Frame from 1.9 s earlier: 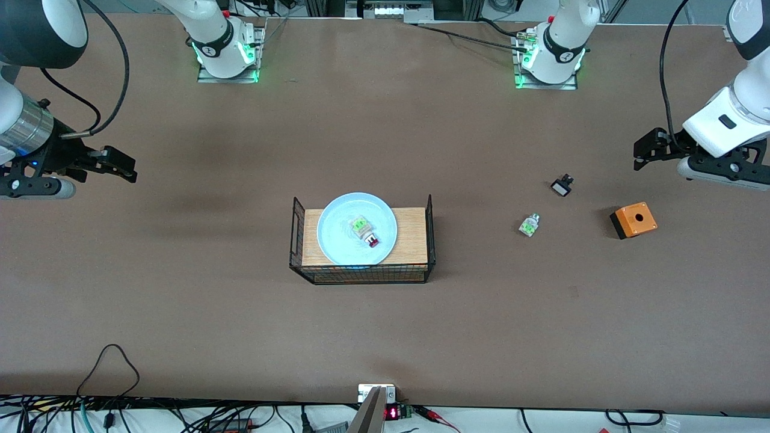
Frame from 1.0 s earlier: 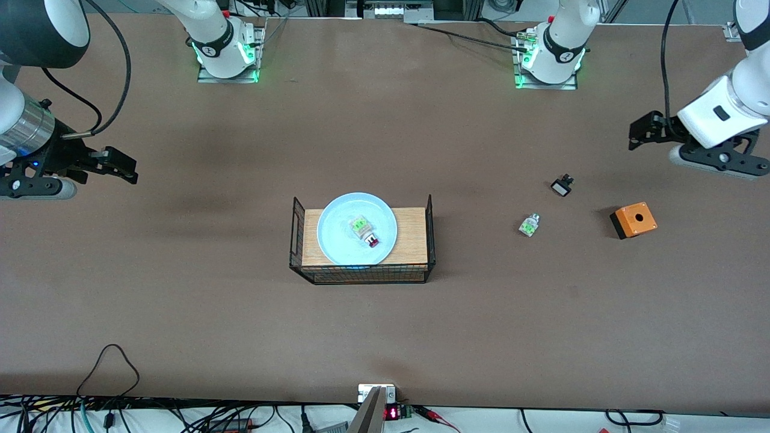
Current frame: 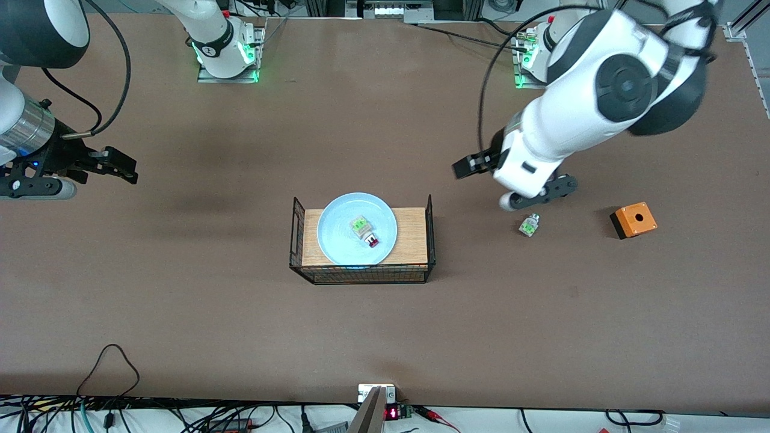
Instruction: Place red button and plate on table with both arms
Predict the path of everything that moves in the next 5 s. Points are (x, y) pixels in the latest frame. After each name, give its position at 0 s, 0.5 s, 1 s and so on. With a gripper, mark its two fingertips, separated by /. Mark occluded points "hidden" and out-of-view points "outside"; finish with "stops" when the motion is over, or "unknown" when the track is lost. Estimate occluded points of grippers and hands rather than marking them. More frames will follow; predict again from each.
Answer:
red push button with green and white body: (365, 232) (365, 232) (365, 232) (365, 232) (365, 232) (363, 230) (364, 226) (411, 212) (457, 197) (507, 216) (558, 238)
robot's left gripper: (459, 173)/(498, 162) (375, 191)/(411, 176) (353, 202)/(387, 187) (342, 218)/(372, 202) (347, 231)/(376, 215) (354, 236)/(372, 226) (350, 228)/(364, 221) (381, 199)/(397, 191) (459, 193)/(478, 189) (539, 224)/(557, 227) (561, 242)/(578, 246)
robot's right gripper: (88, 179)/(133, 180) (87, 180)/(133, 180) (88, 180)/(134, 180) (88, 180)/(134, 180) (99, 181)/(143, 181) (106, 183)/(149, 182) (108, 182)/(150, 182) (113, 181)/(155, 180) (176, 153)/(215, 160) (283, 127)/(318, 143) (326, 146)/(357, 166)

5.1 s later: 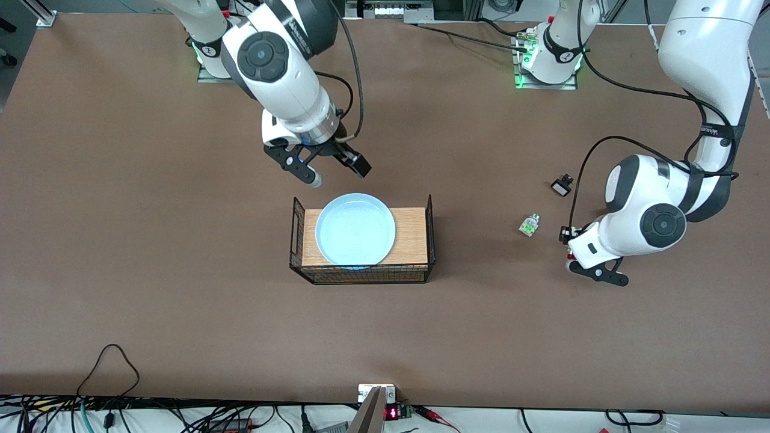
light blue plate: (355, 229) (355, 229) (355, 229) (355, 229) (355, 229) (355, 228) (358, 223) (362, 218) (364, 211) (361, 186) (314, 178)
robot's left gripper: (565, 241)/(581, 246) (567, 240)/(582, 244) (559, 238)/(580, 245) (554, 235)/(586, 246) (578, 222)/(615, 235) (585, 205)/(624, 217) (596, 187)/(642, 196) (605, 187)/(652, 193) (608, 178)/(655, 184) stops
robot's right gripper: (331, 152)/(361, 172) (311, 183)/(335, 208) (320, 180)/(344, 204) (325, 180)/(349, 202) (328, 183)/(349, 204) (329, 183)/(350, 203) (335, 188)/(346, 199) (340, 190)/(345, 194) (341, 186)/(344, 188) (337, 164)/(337, 165) (281, 150)/(282, 150)

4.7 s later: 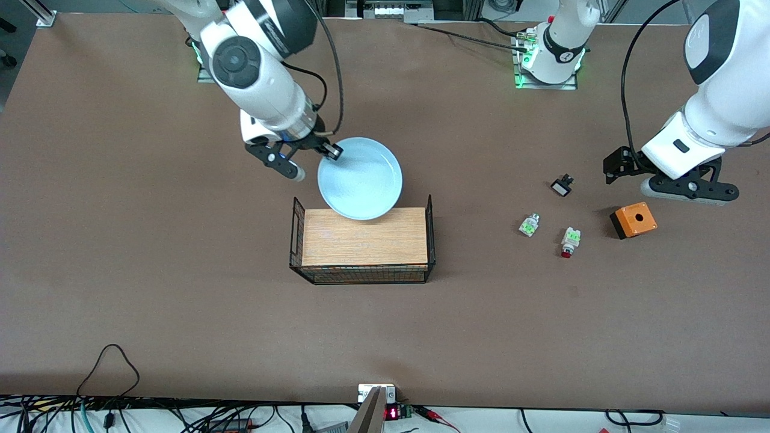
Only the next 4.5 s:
light blue plate: (360, 178) (292, 178) (224, 178) (206, 187) (215, 184) stops
robot's right gripper: (329, 155)/(329, 155) (249, 153)/(250, 153) (170, 167)/(171, 167) (170, 187)/(171, 187) (182, 188)/(183, 187) (175, 189)/(187, 185) (166, 188)/(200, 185) (124, 169)/(166, 168) (80, 165)/(125, 167) (71, 171)/(116, 172)

